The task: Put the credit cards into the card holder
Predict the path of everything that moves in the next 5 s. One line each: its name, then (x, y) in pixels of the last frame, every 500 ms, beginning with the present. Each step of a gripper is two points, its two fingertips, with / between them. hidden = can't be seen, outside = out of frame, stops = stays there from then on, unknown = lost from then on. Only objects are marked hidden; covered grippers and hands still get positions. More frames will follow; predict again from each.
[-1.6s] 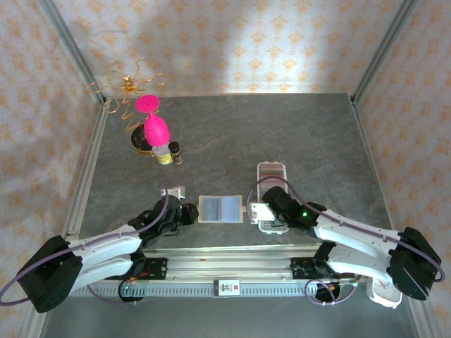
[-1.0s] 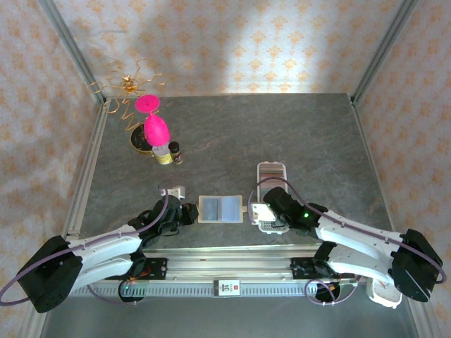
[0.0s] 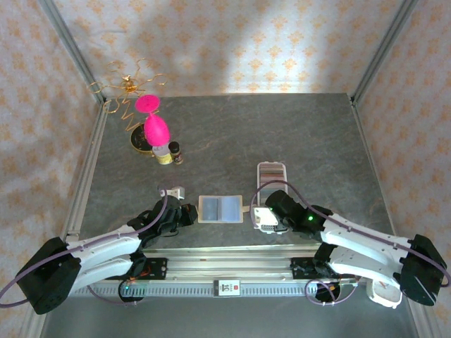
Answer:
blue credit card: hidden hidden hidden (231, 199) (227, 203) (224, 206) (223, 207) (222, 208) (221, 208) stops
robot's right gripper: (273, 209)/(273, 208) (270, 212)/(270, 212) (245, 195)/(245, 195) (236, 197)/(236, 197) (230, 204)/(230, 204) (228, 205)/(228, 205) (226, 205)/(226, 205) stops

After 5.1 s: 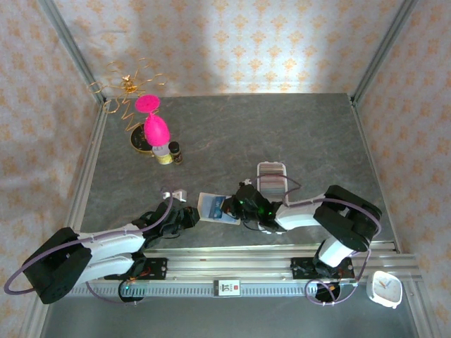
robot's right gripper: (223, 206)/(223, 206) (220, 202)/(227, 205) (231, 202)/(231, 202) (227, 202)/(227, 203) (220, 201)/(221, 201) (218, 202)/(219, 202) (224, 200)/(231, 201) (227, 206)/(234, 208) (226, 208)/(232, 209) (220, 207)/(227, 209) (214, 206)/(221, 208)

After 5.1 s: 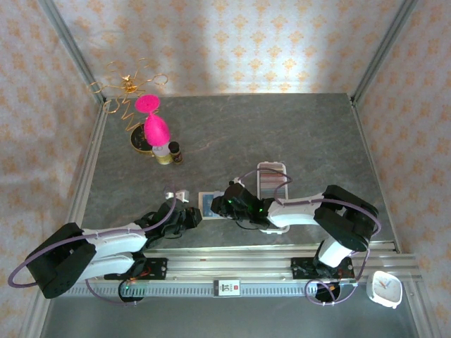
robot's left gripper: (200, 214)/(201, 213) (200, 214)/(201, 213) (199, 214)/(201, 213) (199, 213)/(200, 213) (198, 214)/(200, 213) (198, 214)/(200, 213) (198, 213)/(200, 213) (198, 210)/(200, 210) (190, 209)/(194, 208) (182, 207)/(189, 204) (188, 203)/(194, 201)
robot's right gripper: (213, 205)/(220, 207) (209, 203)/(216, 206) (200, 194)/(207, 197) (218, 193)/(228, 196) (224, 202)/(235, 204) (216, 203)/(226, 205) (205, 199)/(215, 202) (201, 200)/(211, 203) (192, 194)/(202, 197) (180, 176)/(190, 178) (228, 168)/(244, 155)

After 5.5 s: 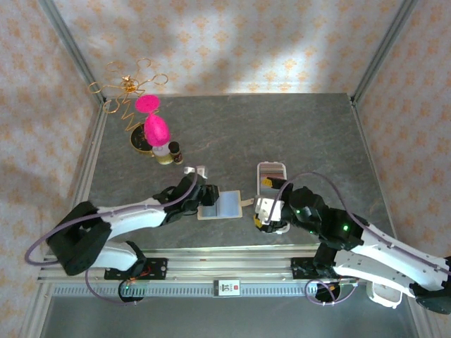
robot's left gripper: (212, 190)/(217, 189) (217, 195)/(222, 196) (220, 204)/(224, 205) (211, 207)/(216, 208) (210, 211)/(216, 211) (216, 230)/(221, 231) (213, 229)/(217, 229) (205, 225)/(210, 226) (205, 223)/(209, 223) (203, 220)/(208, 221) (197, 212)/(204, 212)
robot's right gripper: (255, 214)/(262, 184) (274, 211)/(275, 185) (270, 213)/(268, 188) (272, 217)/(268, 192) (271, 217)/(267, 192) (272, 214)/(267, 194) (272, 212)/(269, 199) (272, 211)/(270, 200) (272, 208)/(270, 200) (272, 206)/(271, 200) (273, 207)/(273, 207)

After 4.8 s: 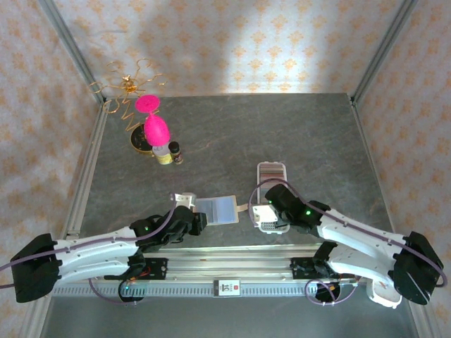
blue credit card: hidden hidden (239, 188) (229, 200) (223, 205) (219, 205) (219, 204) (220, 202) (220, 203) (219, 206) (219, 211)
robot's left gripper: (200, 216)/(205, 216) (193, 211)/(203, 211) (189, 210)/(202, 209) (188, 210)/(201, 208) (190, 212)/(202, 211) (192, 212)/(200, 211) (195, 211)/(201, 210) stops
robot's right gripper: (273, 205)/(272, 204) (272, 207)/(272, 207) (248, 187)/(248, 186) (233, 201)/(233, 201) (224, 202)/(224, 202) (223, 202)/(223, 202) (221, 203)/(221, 203) (225, 199)/(225, 199) (225, 202)/(225, 202) (223, 204)/(223, 204) (223, 209)/(223, 209)

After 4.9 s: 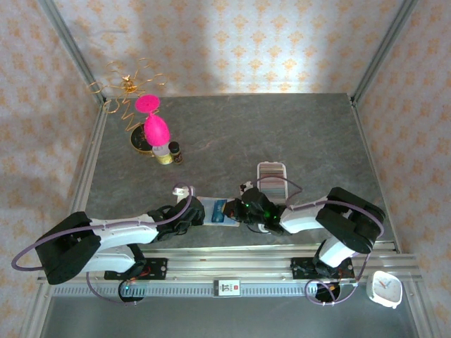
blue credit card: (219, 211) (218, 212) (218, 212) (217, 211) (215, 210) (213, 210) (211, 210) (209, 210) stops

